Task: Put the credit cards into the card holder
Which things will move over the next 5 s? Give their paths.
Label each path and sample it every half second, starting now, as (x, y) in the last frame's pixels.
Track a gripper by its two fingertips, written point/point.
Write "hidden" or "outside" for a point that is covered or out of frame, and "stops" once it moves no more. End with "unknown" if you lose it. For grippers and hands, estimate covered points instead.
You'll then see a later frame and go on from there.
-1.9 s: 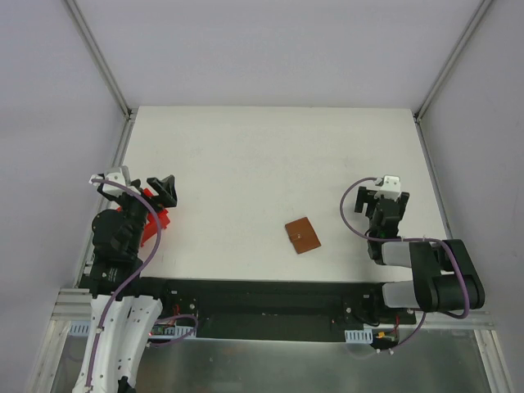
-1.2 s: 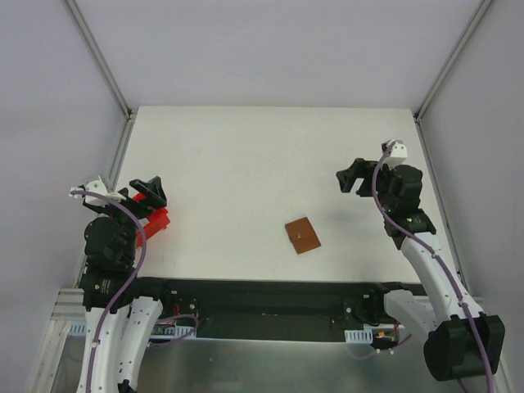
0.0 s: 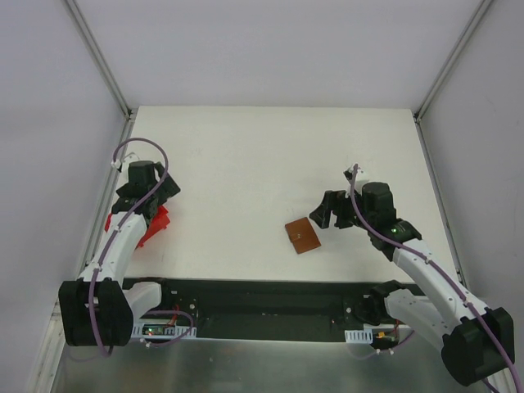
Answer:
red bin holding cards: (138, 222) (138, 222) (142, 220) (159, 212) (189, 199) (216, 191) (233, 187) stops
brown leather card holder: (303, 235) (303, 235) (303, 235) (303, 235) (303, 235) (303, 235) (303, 235) (302, 235) (295, 237) (286, 243) (268, 247)
robot's left gripper: (149, 201)/(172, 185) (158, 206)/(181, 191) (166, 203)/(187, 189) (184, 196)/(205, 183) (214, 185)/(235, 175) (243, 182)/(264, 171) (261, 184)/(282, 174) (255, 169)/(279, 163) (233, 182)/(258, 180) (230, 212)/(252, 212) (234, 237)/(257, 238)
robot's right gripper: (311, 215)/(332, 211) (312, 215)/(334, 212) (313, 215)/(335, 213) (315, 217)/(338, 215) (322, 219)/(346, 220) (326, 222)/(350, 224) (320, 228)/(342, 231) (307, 228)/(319, 229) (304, 231)/(304, 231) (298, 239)/(298, 239) (280, 245)/(280, 245)

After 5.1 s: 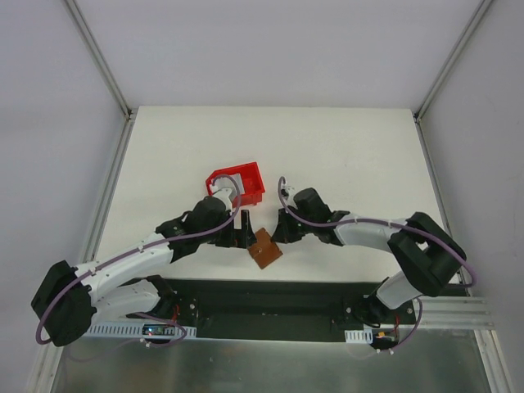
brown leather card holder: (264, 248) (261, 243) (260, 243) (264, 246) (268, 250) (269, 254) (268, 258) (267, 261) (267, 259) stops
robot's left gripper: (234, 237)/(257, 239) (239, 228)/(262, 235) (245, 227)/(266, 233) (249, 239)/(257, 241) (258, 259)/(261, 259) (256, 259)/(260, 259) (240, 246)/(260, 251) (252, 242)/(267, 251) (261, 246)/(268, 251) (265, 248)/(267, 250) (266, 247)/(266, 247)
robot's right gripper: (272, 239)/(272, 239) (279, 243)/(290, 241) (273, 244)/(282, 247) (273, 237)/(280, 240) (274, 233)/(276, 233) (271, 232)/(271, 232) (273, 244)/(273, 244) (269, 239)/(269, 239) (270, 241)/(270, 241) (271, 241)/(271, 241) (278, 239)/(284, 234)

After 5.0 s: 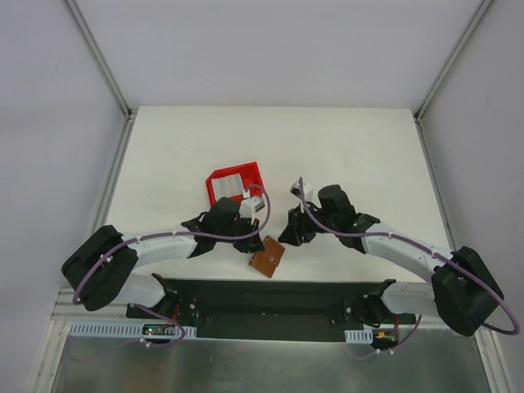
brown leather card holder: (267, 256) (269, 255) (269, 255) (266, 258) (262, 259) (263, 254) (259, 248) (257, 252) (256, 255) (253, 255) (249, 254)
robot's left gripper: (266, 247)/(266, 247) (267, 247)/(267, 247) (266, 245)/(266, 245) (264, 246)/(264, 246) (261, 246)/(261, 246) (258, 244)/(258, 244) (255, 236)/(255, 236) (252, 244)/(252, 244) (248, 244)/(248, 244) (244, 245)/(245, 245) (236, 246)/(248, 245)
robot's right gripper: (278, 239)/(284, 234) (272, 255)/(277, 250) (270, 259)/(274, 255) (272, 258)/(272, 258) (267, 261)/(267, 261) (261, 267)/(261, 267) (270, 283)/(270, 283) (256, 244)/(258, 243) (263, 258)/(265, 257) (263, 262)/(268, 260) (262, 254)/(262, 254)

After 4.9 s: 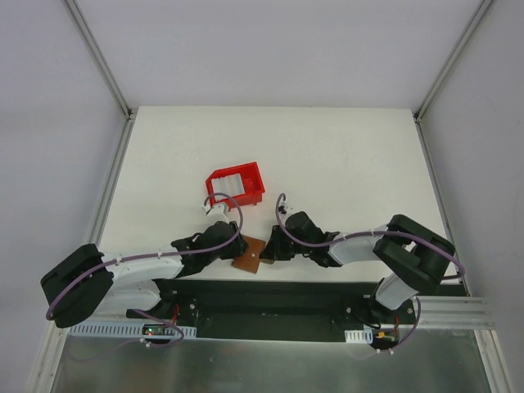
brown leather card holder: (249, 254) (248, 254) (248, 254) (247, 255) (253, 242) (255, 244) (255, 244) (253, 246) (246, 246) stops
robot's left gripper: (240, 246)/(247, 245) (226, 246)/(243, 246) (236, 245)/(254, 248) (235, 248)/(253, 251) (237, 242)/(258, 246) (236, 240)/(258, 245) (246, 242)/(253, 245) (241, 250)/(241, 250) (239, 250)/(239, 250) stops
robot's right gripper: (260, 256)/(261, 256) (264, 247)/(264, 247) (265, 254)/(271, 253) (265, 259)/(267, 259) (264, 250)/(264, 250) (268, 249)/(268, 249) (274, 252)/(274, 251) (283, 244)/(283, 244) (293, 246)/(299, 246) (272, 232)/(280, 230) (242, 235)/(253, 231)

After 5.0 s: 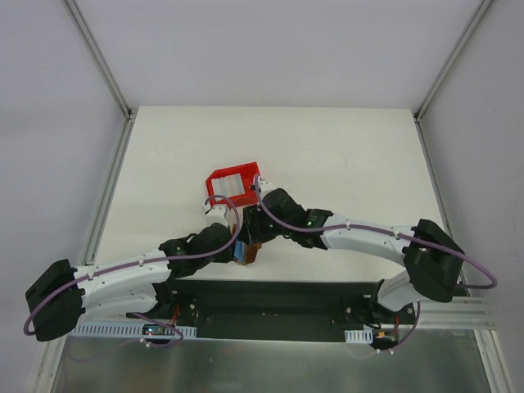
robot's right gripper: (239, 237)/(251, 233) (241, 247)/(253, 242) (237, 248)/(250, 243) (237, 248)/(250, 243) (236, 249)/(249, 244) (234, 250)/(248, 244) (240, 252)/(248, 248) (254, 249)/(265, 244) (257, 243)/(264, 238) (255, 240)/(264, 234) (256, 245)/(267, 238)

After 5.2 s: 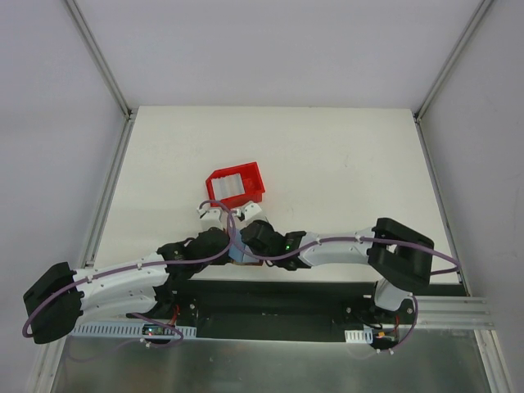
robot's left gripper: (232, 250)/(232, 250) (233, 250)/(233, 250) (232, 250)/(232, 250) (233, 250)/(233, 250) (233, 249)/(233, 249) (233, 249)/(233, 249) (231, 248)/(233, 248) (224, 243)/(230, 243) (231, 239)/(232, 239) (226, 249)/(226, 249) (224, 250)/(224, 250)
robot's right gripper: (254, 242)/(261, 237) (253, 244)/(264, 237) (257, 240)/(265, 234) (245, 247)/(253, 240) (251, 238)/(260, 234) (243, 237)/(246, 235) (244, 251)/(248, 250) (242, 250)/(246, 249) (242, 250)/(246, 249) (245, 247)/(250, 246) (249, 242)/(255, 241)

